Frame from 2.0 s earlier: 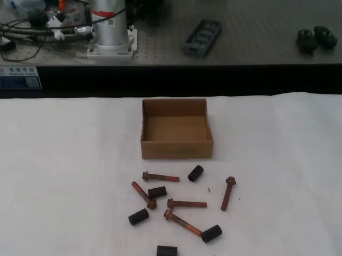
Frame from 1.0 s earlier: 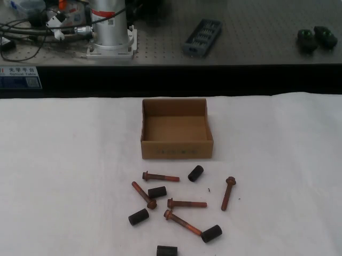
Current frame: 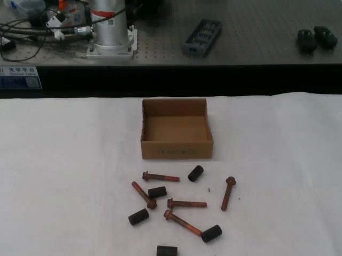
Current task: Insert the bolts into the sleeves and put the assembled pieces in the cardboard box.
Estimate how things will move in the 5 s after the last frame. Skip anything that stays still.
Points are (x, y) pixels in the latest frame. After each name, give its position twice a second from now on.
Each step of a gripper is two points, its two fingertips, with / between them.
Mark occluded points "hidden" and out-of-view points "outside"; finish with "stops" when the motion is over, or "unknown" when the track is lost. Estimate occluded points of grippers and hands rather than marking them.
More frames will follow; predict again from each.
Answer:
rusty flange bolt: (228, 193) (228, 193) (228, 193) (228, 193) (228, 193) (228, 193) (228, 193) (229, 193) (231, 187) (241, 154) (274, 116)
robot's left gripper: outside (2, 241)/(2, 241) outside (8, 187)/(8, 188) (38, 155)/(39, 155) (39, 165)/(39, 165) (38, 167)/(38, 168) (38, 167)/(38, 168) (38, 167)/(38, 168) (68, 180)/(68, 180) (120, 160)/(112, 180)
robot's right gripper: outside outside outside (271, 148)/(272, 148) (241, 159)/(242, 159) (222, 175)/(237, 181) (218, 190)/(233, 195) (225, 186)/(239, 190) (227, 193)/(230, 194) (239, 146)/(242, 147) (276, 99)/(279, 98)

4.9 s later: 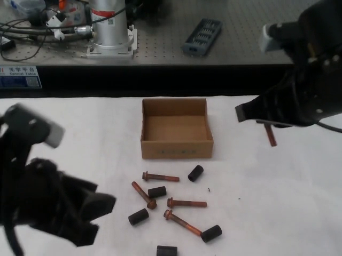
rusty flange bolt: (266, 124) (305, 82) hidden hidden hidden hidden hidden hidden (267, 111) (243, 115) (218, 119)
black cylindrical sleeve: (167, 252) (167, 252) (167, 252) (167, 252) (167, 252) (168, 252) (196, 222) (205, 183) (197, 165) (199, 166) (201, 167)
robot's left gripper: (109, 164)/(102, 186) (168, 173)/(155, 186) (185, 212)/(168, 218) (183, 226)/(167, 229) (188, 238)/(171, 240) (185, 241)/(171, 243) (191, 236)/(181, 240) (225, 173)/(220, 184) (191, 144)/(192, 158) (191, 154)/(192, 168) (205, 154)/(206, 169)
robot's right gripper: (269, 108)/(272, 107) (317, 62)/(320, 61) outside outside outside outside outside outside (266, 113)/(268, 110) (207, 116)/(208, 113) (199, 121)/(200, 118)

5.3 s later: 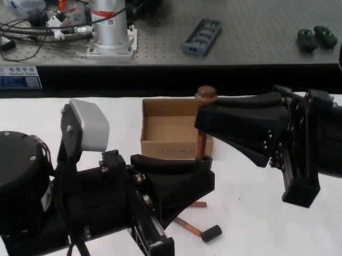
rusty flange bolt: (204, 122) (204, 122) (205, 123) (206, 123) (207, 122) (208, 115) (207, 108) (204, 110) (200, 112) (201, 113) (199, 122)
black cylindrical sleeve: (202, 167) (200, 167) (198, 167) (196, 167) (195, 166) (196, 161) (196, 160) stops
robot's left gripper: (204, 148)/(205, 163) (199, 141)/(201, 156) (199, 153)/(200, 168) (196, 146)/(197, 161) (194, 144)/(195, 159) (194, 140)/(196, 155) (195, 140)/(196, 155) (195, 140)/(197, 155) (194, 136)/(196, 151) (194, 137)/(196, 152) (194, 141)/(196, 155)
robot's right gripper: (201, 115)/(202, 112) (207, 107)/(207, 105) (208, 103)/(208, 101) (204, 115)/(205, 113) (204, 115)/(205, 113) (206, 107)/(207, 105) (202, 103)/(203, 101) (187, 120)/(188, 117) (202, 99)/(202, 97) (201, 103)/(201, 100) (200, 110)/(200, 108)

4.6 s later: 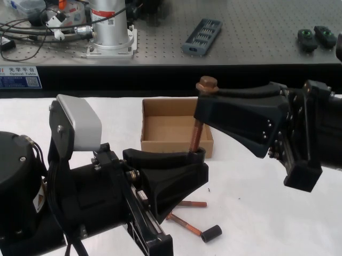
rusty flange bolt: (200, 114) (199, 124) (197, 143) (176, 129) (161, 96) (175, 81) (170, 73) (164, 103) (156, 119) (153, 126) (161, 132)
black cylindrical sleeve: (196, 159) (195, 158) (194, 157) (176, 128) (163, 87) (178, 74) (172, 67) (166, 98) (158, 113) (155, 120) (162, 128)
robot's left gripper: (194, 138)/(196, 152) (193, 140)/(195, 155) (191, 135)/(193, 149) (190, 134)/(191, 148) (158, 62)/(159, 78) (187, 57)/(187, 68) (168, 48)/(167, 58) (170, 78)/(170, 86) (163, 100)/(162, 108) (159, 106)/(159, 114) (163, 104)/(162, 114)
robot's right gripper: (201, 105)/(201, 102) (199, 111)/(200, 108) (196, 130)/(196, 128) (204, 126)/(212, 115) (260, 92)/(261, 91) (310, 164)/(311, 164) (325, 167)/(327, 167) stops

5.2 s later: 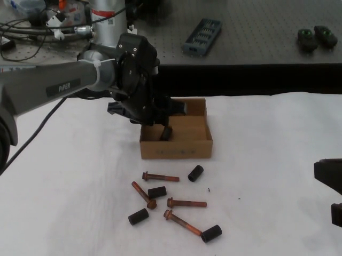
rusty flange bolt: (166, 135) (172, 137) (177, 139) (183, 140) (183, 140) hidden hidden hidden hidden (183, 140) (183, 140)
black cylindrical sleeve: (167, 133) (173, 135) (179, 137) (185, 139) (185, 139) hidden hidden hidden (185, 139) stops
rusty flange bolt: (186, 204) (186, 204) (186, 204) (186, 204) (186, 204) (186, 204) (186, 204) (186, 204) (190, 175) (230, 157) (285, 149)
robot's left gripper: (164, 102)/(163, 115) (162, 68)/(161, 80) (140, 49)/(137, 63) (109, 129)/(105, 144) (93, 169)/(88, 184) (78, 199)/(73, 214) (76, 195)/(70, 211) (77, 196)/(70, 211) (101, 202)/(92, 214) (138, 172)/(129, 183) (150, 184)/(140, 192)
robot's right gripper: (325, 170)/(327, 169) (324, 170)/(326, 169) (288, 154)/(290, 153) (240, 144)/(251, 135) (189, 184)/(195, 174) (188, 198)/(193, 189) (182, 213)/(185, 203) (182, 208)/(183, 205) (182, 180)/(184, 178) (217, 155)/(220, 152) (275, 146)/(278, 144)

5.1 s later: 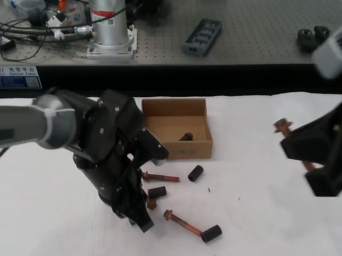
rusty flange bolt: (297, 148) (318, 145) hidden hidden hidden hidden (212, 131) (185, 161) (180, 145) (177, 151) (175, 157)
black cylindrical sleeve: (138, 217) (138, 217) (148, 204) (164, 184) (168, 187) (170, 195) (172, 203) (172, 197) (174, 199) (174, 197) (175, 196)
robot's left gripper: (149, 189)/(139, 197) (152, 200)/(142, 208) (153, 199)/(146, 206) (173, 162)/(168, 171) (162, 149)/(159, 162) (165, 163)/(165, 177) (169, 181)/(169, 195) (168, 174)/(169, 187) (170, 177)/(171, 191) (169, 174)/(171, 187) (168, 169)/(170, 182)
robot's right gripper: (289, 145)/(293, 142) (320, 141)/(324, 138) (327, 137)/(331, 135) outside (295, 105)/(298, 102) (221, 105)/(222, 101) (208, 126)/(208, 121) (179, 157)/(179, 153) (173, 142)/(173, 139) (171, 147)/(171, 143) (170, 150)/(170, 147)

